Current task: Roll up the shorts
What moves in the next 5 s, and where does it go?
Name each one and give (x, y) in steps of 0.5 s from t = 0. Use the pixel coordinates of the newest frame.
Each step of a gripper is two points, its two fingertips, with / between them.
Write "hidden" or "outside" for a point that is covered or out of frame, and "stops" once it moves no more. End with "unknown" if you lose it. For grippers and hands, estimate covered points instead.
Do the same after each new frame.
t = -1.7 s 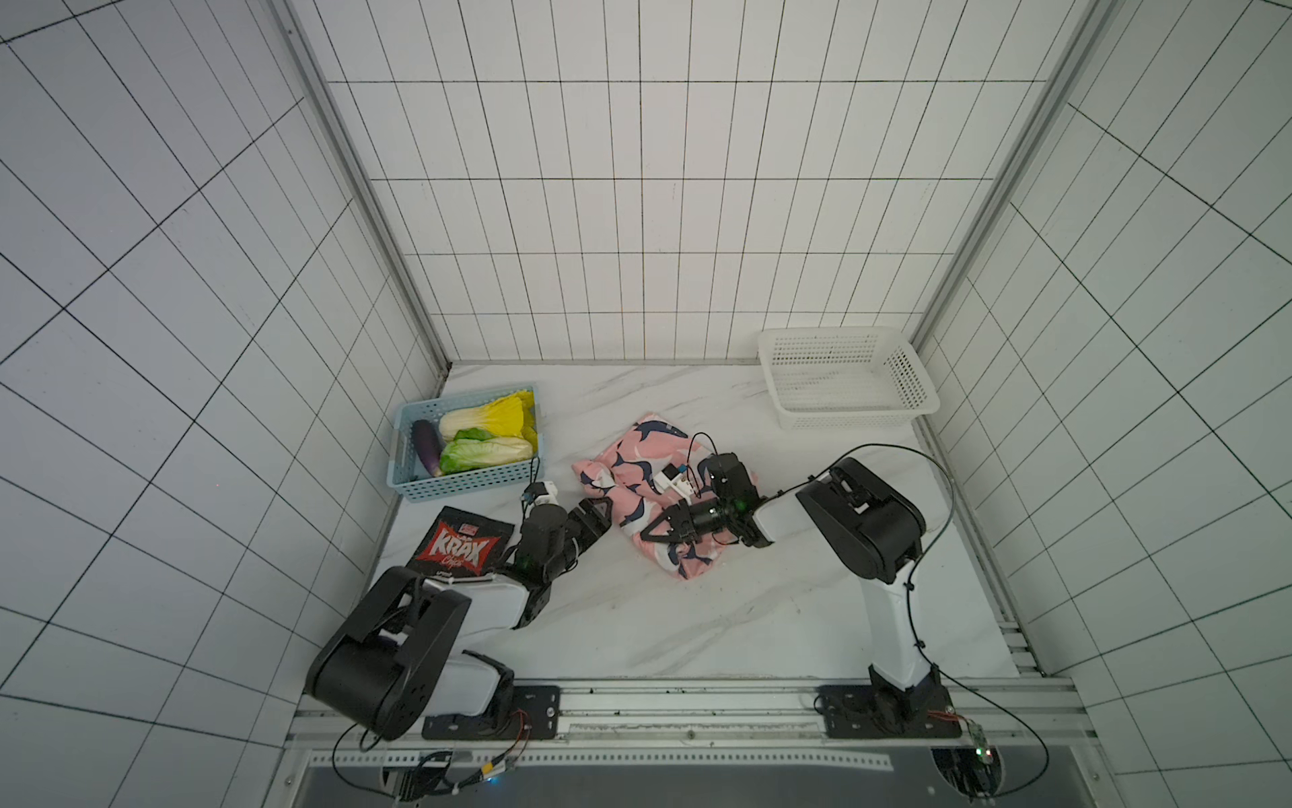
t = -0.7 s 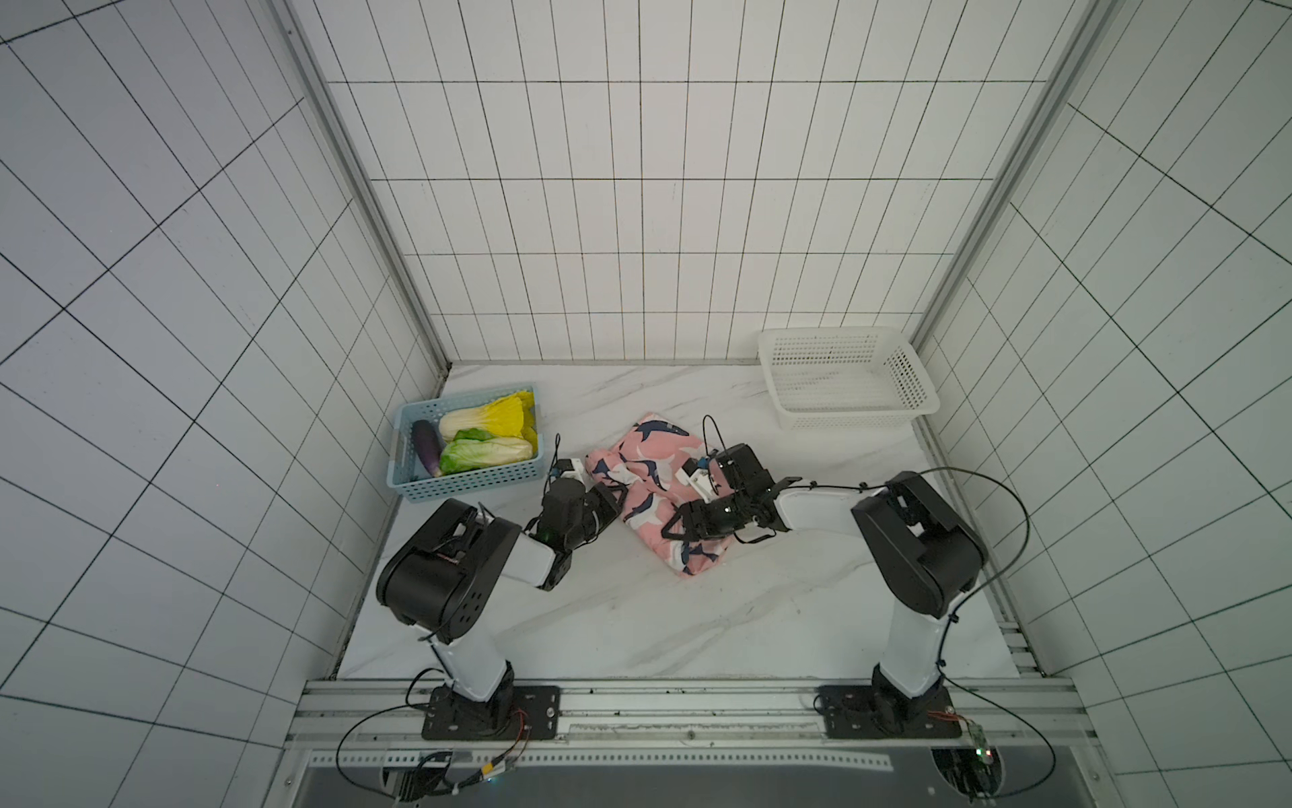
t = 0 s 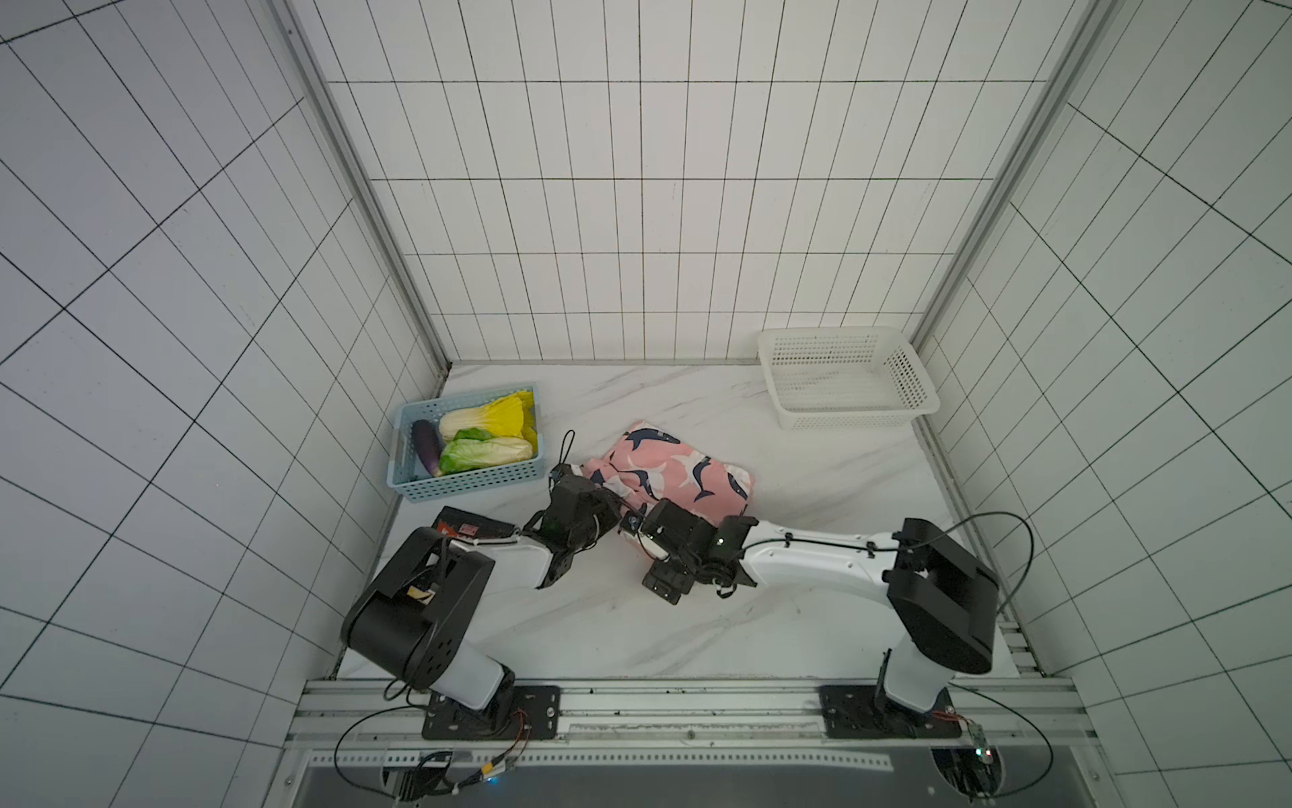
robot's left gripper: (617, 505)/(619, 503) (612, 508)/(615, 506) (595, 504)/(616, 486) (592, 517)/(616, 496) (614, 492)/(633, 474) (623, 485)/(625, 483) (616, 502)/(619, 499) (617, 507)/(619, 504) (610, 512)/(622, 501) (591, 509)/(612, 491) (609, 506)/(628, 489)
robot's right gripper: (654, 578)/(679, 531) (661, 551)/(664, 544) (662, 548)/(664, 547) (655, 545)/(657, 545) (655, 546)/(656, 547) (659, 546)/(666, 548) (669, 551)/(696, 522) (654, 576)/(669, 536) (661, 548)/(663, 544) (659, 546)/(660, 545) (658, 538)/(659, 538)

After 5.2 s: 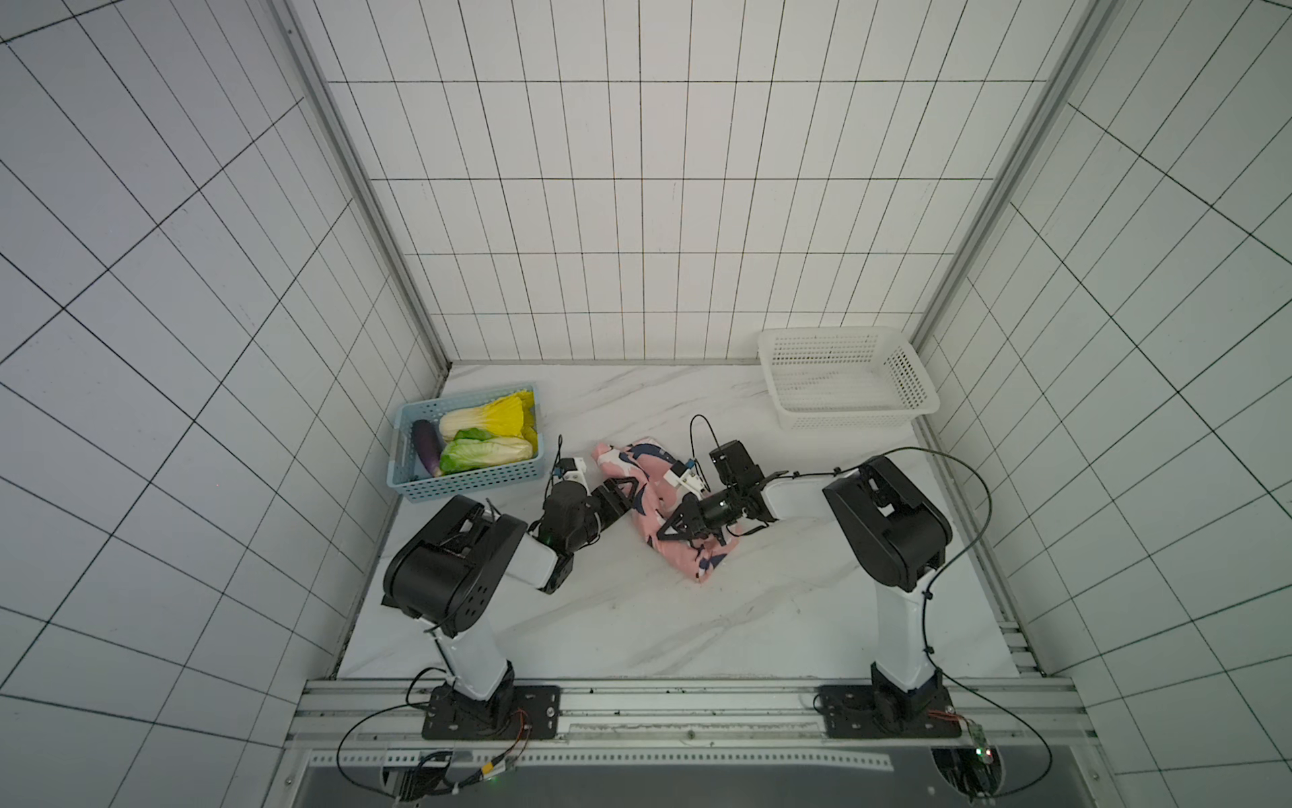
robot's left gripper: (617, 497)/(636, 481) (635, 480)/(636, 480) (631, 484)/(633, 482) (627, 494)/(629, 493) (621, 502)/(633, 492) (610, 501)/(633, 483) (633, 491)/(654, 475) (649, 486)/(670, 470) (633, 478)/(654, 461) (653, 478)/(677, 464) (665, 475)/(677, 472)
robot's right gripper: (657, 537)/(659, 537) (657, 536)/(659, 537) (679, 539)/(701, 527) (657, 556)/(682, 524) (662, 547)/(666, 543) (670, 535)/(672, 536) (673, 522)/(674, 523) (672, 524)/(674, 525) (673, 525)/(675, 526) (673, 525)/(674, 526) (686, 527)/(698, 531)

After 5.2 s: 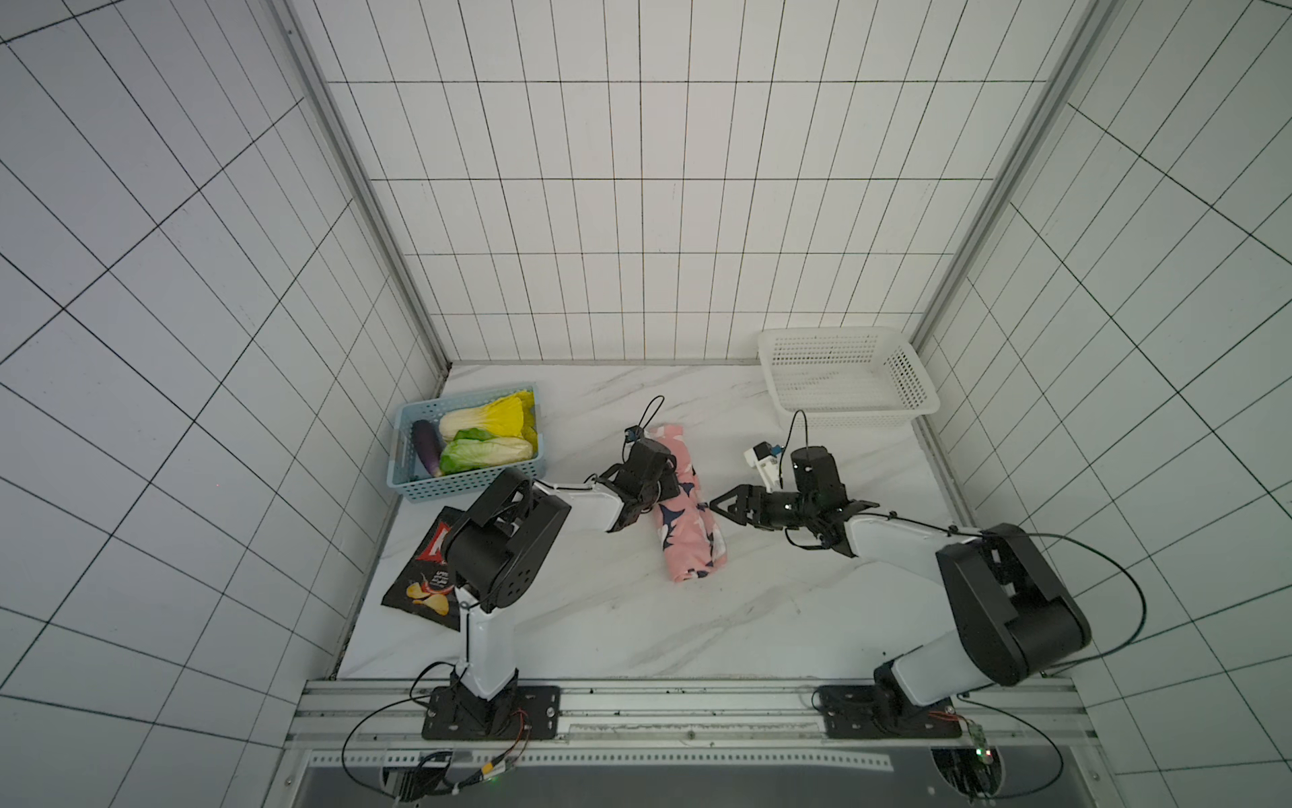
pink shark-print shorts: (686, 505) (678, 513) (677, 517) (675, 520) (713, 462) (765, 381) (800, 349) (819, 360) (839, 371) (845, 380) (842, 383)
robot's left gripper: (661, 480)/(673, 476) (656, 487)/(668, 483) (654, 488)/(666, 484) (652, 491)/(664, 487) (608, 488)/(634, 477) (575, 494)/(599, 479) (578, 508)/(601, 493) stops
robot's right gripper: (709, 506)/(726, 510) (694, 479)/(714, 488) (669, 472)/(685, 482) (667, 485)/(669, 487) (679, 457)/(680, 458) (752, 357)/(753, 358) (878, 304)/(878, 306) (881, 357)/(881, 359) (879, 368)/(879, 370) (884, 362)/(882, 381) (884, 357)/(890, 378)

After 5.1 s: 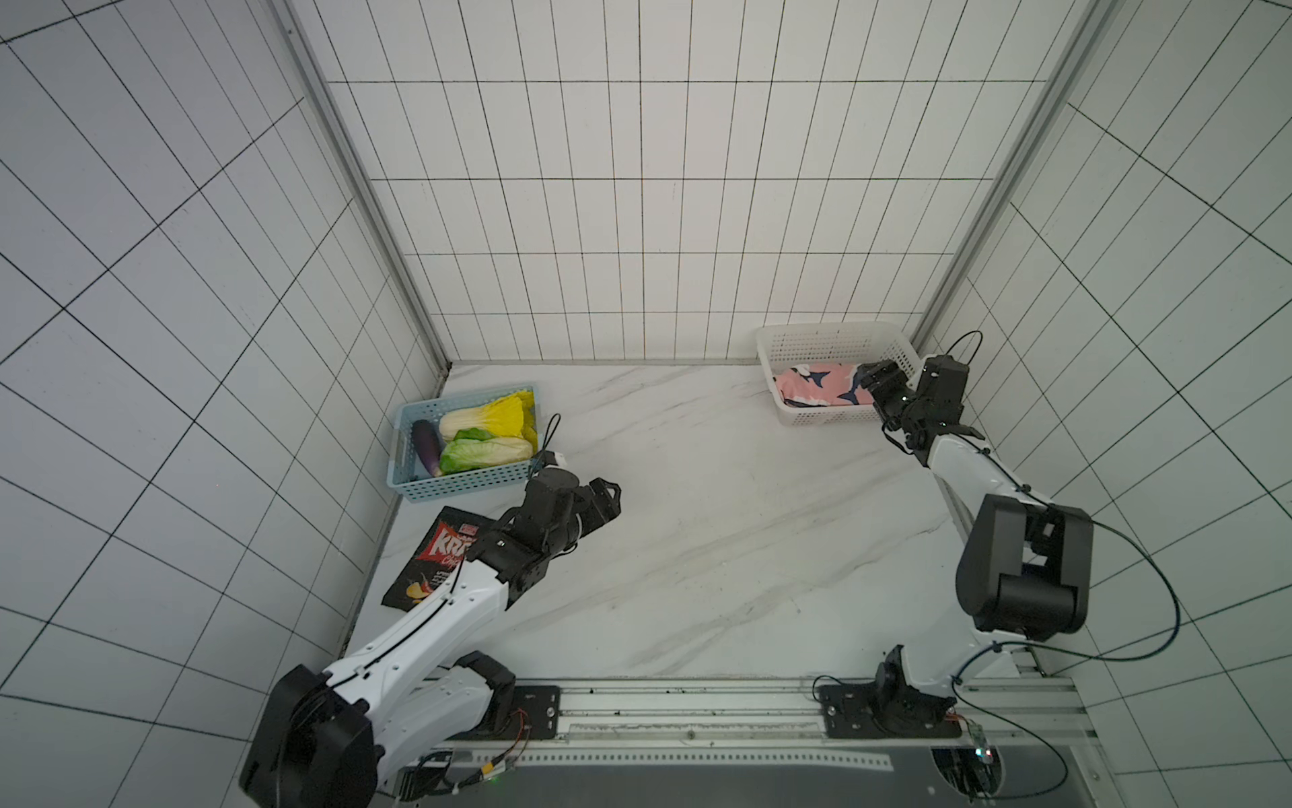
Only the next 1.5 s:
robot's left gripper: (586, 508)/(618, 488) (530, 435)/(580, 421) (478, 467)/(524, 455) (478, 462)/(525, 449)
robot's right gripper: (859, 365)/(876, 395) (854, 402)/(901, 424) (870, 465)/(922, 483) (850, 461)/(900, 471)

